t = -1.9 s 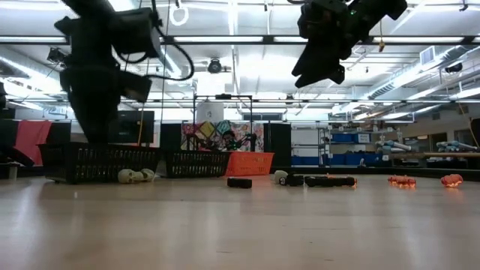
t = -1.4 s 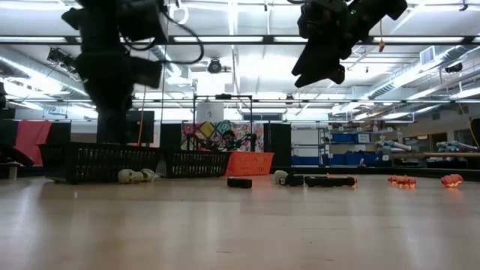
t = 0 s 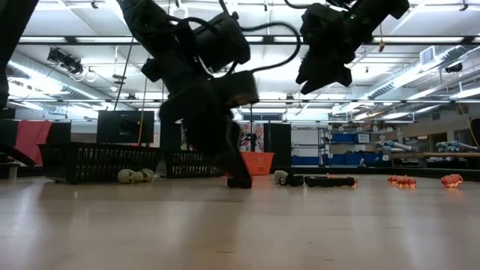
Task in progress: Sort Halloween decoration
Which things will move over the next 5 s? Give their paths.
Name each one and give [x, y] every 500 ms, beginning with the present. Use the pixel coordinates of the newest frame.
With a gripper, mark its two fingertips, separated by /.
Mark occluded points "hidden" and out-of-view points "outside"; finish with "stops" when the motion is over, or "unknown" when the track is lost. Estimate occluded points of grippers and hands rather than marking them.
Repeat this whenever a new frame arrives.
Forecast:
short black plastic decoration: [239, 183] [209, 165] [179, 147] [161, 136] hidden hidden hidden hidden hidden hidden hidden
small white skull: [130, 176] [130, 176] [130, 176] [130, 176] [130, 176] [130, 176] [130, 176] [130, 176] [130, 176] [130, 176] [168, 172]
robot's left gripper: [247, 178]/[242, 177] [241, 185]/[241, 185] [211, 158]/[211, 158] [137, 128]/[137, 128] [112, 152]/[112, 152] [122, 154]/[117, 154] [169, 120]/[169, 117] [145, 160]/[136, 160] [136, 178]/[123, 181] [135, 179]/[135, 179] [165, 162]/[165, 162]
robot's right gripper: [298, 83]/[303, 93] [301, 85]/[306, 94] [300, 85]/[305, 94] [292, 81]/[297, 89] [288, 80]/[294, 87] stops

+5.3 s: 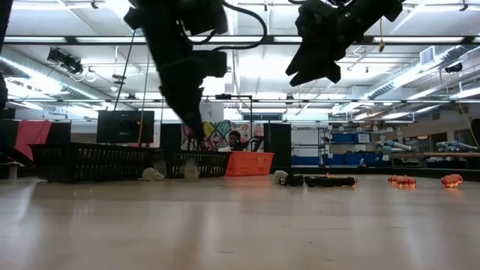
small white skull: [191, 170] [213, 174] [217, 175] [217, 175] [215, 174] [214, 174] [210, 171] [197, 174] stops
robot's left gripper: [201, 137]/[201, 137] [211, 125]/[211, 125] [228, 136]/[228, 135] [225, 162]/[221, 162] [219, 179]/[214, 180] [217, 183]/[216, 183] [218, 172]/[218, 172] [219, 162]/[219, 162] [209, 164]/[206, 163] [203, 167]/[196, 166] [192, 176]/[185, 176]

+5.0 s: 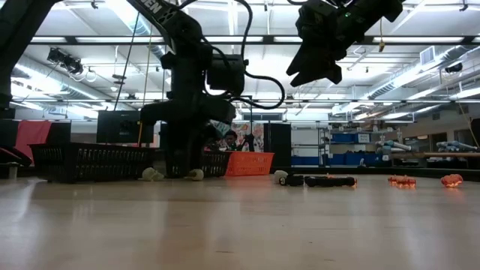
small white skull: [195, 175] [192, 175] [194, 168] [195, 145] [192, 145] hidden hidden hidden hidden hidden hidden
robot's left gripper: [192, 176]/[185, 176] [192, 180]/[191, 180] [194, 173]/[194, 173] [196, 142]/[196, 142] [190, 144]/[190, 144] [192, 150]/[192, 149] [212, 134]/[213, 133] [237, 126]/[238, 124] [251, 133]/[252, 131] [273, 118]/[276, 114] [238, 135]/[240, 132]
robot's right gripper: [288, 75]/[293, 85] [288, 75]/[292, 85] [287, 75]/[292, 85] [287, 75]/[292, 84] [287, 75]/[292, 85] [287, 74]/[291, 84] [288, 74]/[292, 84] [289, 72]/[293, 83] [314, 92]/[317, 101] [312, 92]/[315, 101] [309, 93]/[314, 102]

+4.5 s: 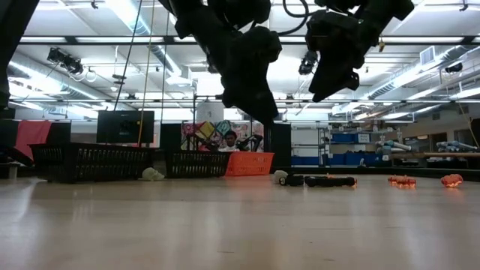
short black plastic decoration: [288, 181] [288, 181] [288, 181] [288, 181] [288, 181] [288, 181] [288, 181] [270, 181] [224, 180] [179, 180] [170, 180]
robot's left gripper: [273, 118]/[276, 114] [238, 135]/[240, 132] [257, 126]/[260, 122] [294, 115]/[296, 110] [302, 144]/[301, 142] [299, 182]/[296, 183] [289, 187]/[288, 188] [282, 177]/[282, 177] [270, 93]/[270, 93] [246, 33]/[246, 33] [238, 46]/[238, 46]
robot's right gripper: [312, 92]/[315, 101] [309, 93]/[314, 102] [302, 87]/[307, 97] [324, 106]/[332, 115] [335, 112]/[342, 119] [332, 110]/[339, 118] [329, 108]/[336, 116] [329, 108]/[336, 116] [331, 110]/[339, 118] [315, 103]/[323, 111] [304, 92]/[309, 101]

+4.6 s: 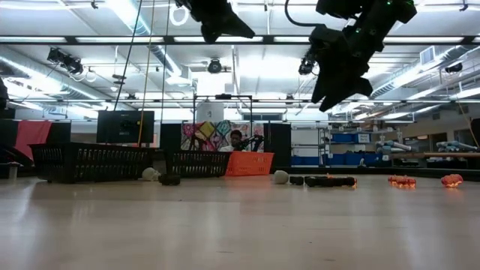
small white skull: [281, 177] [281, 177] [281, 177] [281, 177] [281, 177] [280, 177] [260, 160] [223, 127] [197, 125] hidden hidden
robot's left gripper: [245, 32]/[245, 32] [230, 59]/[230, 59] [226, 114]/[226, 114] [194, 133]/[194, 133] [179, 116]/[179, 116] [176, 118]/[176, 118] [149, 129]/[149, 129] [131, 133]/[131, 133] stops
robot's right gripper: [314, 103]/[321, 110] [303, 89]/[306, 98] [291, 118]/[293, 126] [286, 148]/[285, 155] [279, 173]/[273, 173] [281, 182]/[277, 181] [265, 169]/[262, 169] [215, 110]/[218, 114] [190, 125]/[196, 127] [184, 128]/[193, 132] [191, 110]/[191, 118]

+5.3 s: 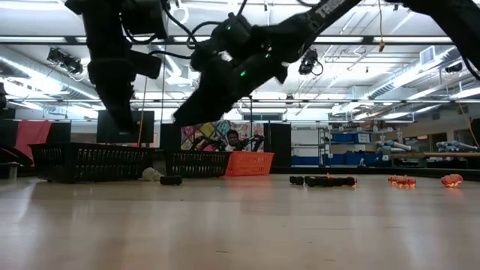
small white skull: [153, 175] [153, 175] [153, 175] [152, 175] [147, 175] [143, 174] [147, 166] [162, 145] [175, 129] hidden hidden
robot's left gripper: [123, 129]/[123, 129] [141, 104]/[141, 104] [141, 106]/[141, 106] [140, 106]/[140, 106] [141, 106]/[141, 106] [141, 106]/[141, 106] [141, 106]/[141, 106] [141, 106]/[141, 106] [144, 105]/[144, 105] [148, 104]/[148, 104] [158, 101]/[158, 101]
robot's right gripper: [175, 117]/[175, 125] [158, 132]/[164, 135] [142, 157]/[153, 158] [146, 159]/[157, 158] [142, 180]/[152, 177] [145, 181]/[149, 180] [155, 171]/[157, 170] [168, 139]/[170, 138] [188, 139]/[192, 139] [188, 139]/[193, 140] [178, 122]/[180, 126]

